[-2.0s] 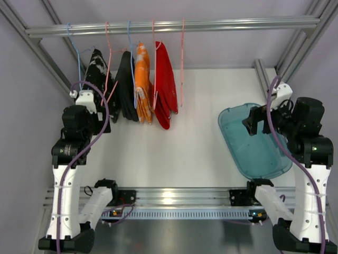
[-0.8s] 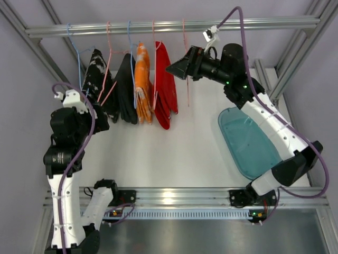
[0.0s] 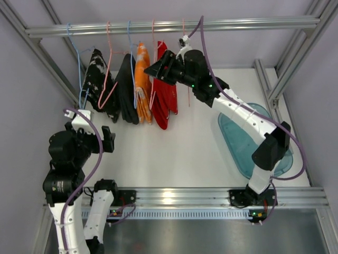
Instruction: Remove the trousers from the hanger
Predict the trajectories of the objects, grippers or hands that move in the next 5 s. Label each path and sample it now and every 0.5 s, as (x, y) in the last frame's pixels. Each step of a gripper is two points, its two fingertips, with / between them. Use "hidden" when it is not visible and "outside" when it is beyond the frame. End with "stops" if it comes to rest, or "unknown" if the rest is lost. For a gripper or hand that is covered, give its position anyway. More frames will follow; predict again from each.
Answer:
red trousers: (164, 87) (164, 87) (161, 90) (161, 87) (160, 83) (162, 83) (169, 101) (177, 97) (172, 101) (173, 103) (169, 94)
pink wire hanger: (155, 67) (154, 67) (150, 67) (149, 66) (151, 65) (157, 72) (174, 92) (183, 98) (181, 102) (178, 100) (174, 93)
robot's left gripper: (91, 132)/(113, 135) (92, 131)/(115, 134) (93, 129)/(115, 132) (98, 127)/(119, 130) (100, 121)/(120, 125) (104, 113)/(124, 118) (120, 95)/(133, 101) (155, 84)/(162, 86) (176, 83)/(180, 89) (181, 83)/(185, 84) (180, 79)/(180, 79)
robot's right gripper: (144, 71)/(152, 75) (143, 67)/(147, 69) (142, 69)/(142, 69) (140, 69)/(140, 69) (141, 65)/(141, 65) (150, 72)/(150, 72) (168, 97)/(168, 97) (177, 103)/(177, 103) (176, 107)/(176, 107) (173, 104)/(173, 104) (167, 96)/(168, 96)

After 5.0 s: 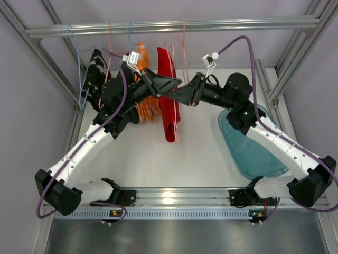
red trousers: (168, 94) (175, 104) (173, 101) (172, 97) (173, 94) (174, 90) (171, 88) (172, 89) (169, 100) (180, 106) (193, 104)
pink wire hanger: (174, 93) (172, 95) (172, 89) (171, 85) (171, 84) (171, 84) (171, 83) (170, 86) (164, 96) (164, 105) (162, 109)
robot's left gripper: (180, 80)/(180, 80) (180, 83)/(180, 83) (180, 77)/(180, 77) (179, 72)/(179, 72) (178, 71)/(178, 71) (178, 71)/(178, 71) (178, 70)/(178, 70) (177, 72)/(177, 72) (171, 80)/(171, 80) (169, 96)/(169, 96) (167, 102)/(167, 102)
robot's right gripper: (167, 95)/(168, 94) (189, 111)/(200, 97) (181, 122)/(194, 105) (170, 124)/(183, 109) (172, 112)/(183, 102) (174, 109)/(185, 99) (170, 101)/(181, 92) (175, 94)/(175, 94) (181, 91)/(181, 91) (193, 97)/(193, 97) (199, 91)/(199, 90)

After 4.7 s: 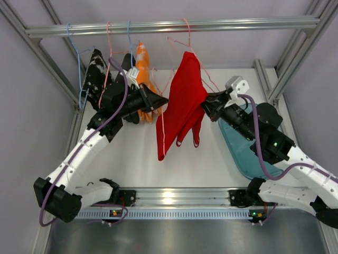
red trousers: (183, 103) (201, 104) (232, 110) (274, 130) (289, 147) (273, 142) (256, 137) stops
pink wire hanger: (163, 108) (162, 109) (160, 110) (159, 112) (158, 114) (157, 115) (155, 116) (157, 113) (158, 110) (160, 105) (160, 101)
robot's left gripper: (168, 100)/(168, 100) (166, 103)/(166, 103) (165, 104)/(165, 104) (165, 104)/(165, 104) (162, 108)/(162, 108) (160, 110)/(160, 110) (160, 111)/(160, 111) (161, 107)/(161, 107) (161, 101)/(161, 101) (164, 95)/(164, 95) (164, 93)/(164, 93)
robot's right gripper: (197, 94)/(197, 94) (208, 88)/(209, 88) (241, 97)/(242, 97) (303, 114)/(303, 114) (305, 131)/(306, 131) (275, 123)/(276, 123) (248, 114)/(260, 113) (242, 100)/(263, 97) (209, 113)/(221, 106) (167, 119)/(177, 112) (154, 121)/(161, 117)

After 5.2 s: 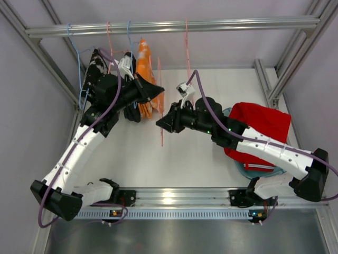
pink wire hanger: (160, 99) (158, 98) (165, 76) (167, 64) (171, 65) stops
blue wire hanger: (134, 66) (134, 66) (134, 66) (134, 66) (134, 66) (134, 66) (134, 66) (134, 66) (136, 65) (140, 63) (141, 62)
robot's left gripper: (163, 89)/(163, 89) (161, 88)/(164, 87) (153, 86)/(166, 85) (143, 86)/(158, 90) (129, 93)/(148, 101) (125, 89)/(142, 93) (128, 80)/(142, 78) (136, 75)/(144, 73) (141, 69)/(144, 67) (145, 65)/(145, 65) (146, 59)/(146, 59)
robot's right gripper: (156, 123)/(159, 121) (159, 119)/(159, 119) (165, 99)/(165, 99) (165, 85)/(165, 85) (170, 85)/(170, 85) (165, 85)/(178, 84) (175, 83)/(192, 78) (181, 84)/(197, 77) (180, 89)/(196, 81) (180, 90)/(196, 83) (179, 92)/(194, 84)

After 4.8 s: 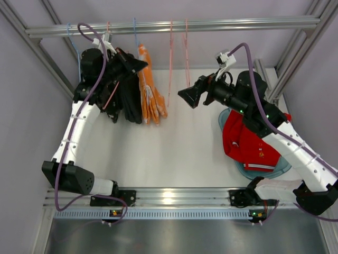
orange tie-dye trousers: (149, 87) (146, 82) (146, 99) (144, 97) (143, 95) (142, 92) (141, 92) (140, 93) (147, 88) (149, 92) (147, 95)
blue wire hanger: (142, 63) (138, 61) (136, 80) (135, 79) (134, 78) (133, 76) (132, 76) (132, 76) (134, 77) stops
robot's left gripper: (146, 63)/(146, 63) (143, 58)/(143, 58) (142, 80)/(142, 80) (140, 78)/(140, 78) (139, 77)/(139, 77) (139, 77)/(139, 77) (138, 76)/(138, 76) (139, 77)/(139, 77) (139, 78)/(140, 78) stops
robot's right gripper: (179, 92)/(194, 84) (178, 94)/(193, 85) (173, 104)/(186, 89) (147, 134)/(157, 114) (139, 117)/(153, 100) (144, 105)/(155, 94) (137, 103)/(151, 88) (135, 106)/(150, 89) (147, 92)/(148, 92) (150, 95)/(150, 95) (144, 103)/(150, 97)

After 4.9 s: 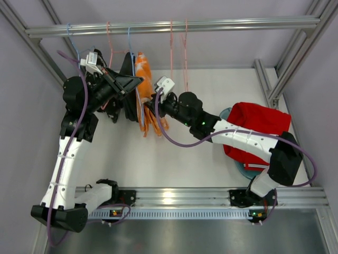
orange tie-dye trousers: (148, 95) (143, 96) (144, 93) (150, 91) (159, 89) (154, 97) (157, 87) (183, 117) (224, 127) (266, 134) (286, 146)
blue wire hanger: (136, 79) (136, 78) (135, 76) (137, 77) (139, 82) (138, 92) (138, 99) stops
robot's left gripper: (142, 78)/(142, 78) (142, 78)/(142, 78) (141, 76)/(141, 76) (142, 77)/(142, 77) (142, 83)/(142, 83) (141, 92)/(141, 92) (142, 101)/(142, 101) (142, 104)/(142, 104) (142, 101)/(142, 101) (143, 99)/(143, 99) (140, 100)/(140, 100)
robot's right gripper: (144, 103)/(150, 97) (140, 104)/(148, 96) (142, 97)/(142, 97) (144, 94)/(144, 94) (155, 90)/(155, 90) (157, 86)/(157, 86) (163, 71)/(163, 71) (191, 96)/(191, 96) (239, 116)/(239, 116) (290, 123)/(290, 123) (311, 130)/(311, 130)

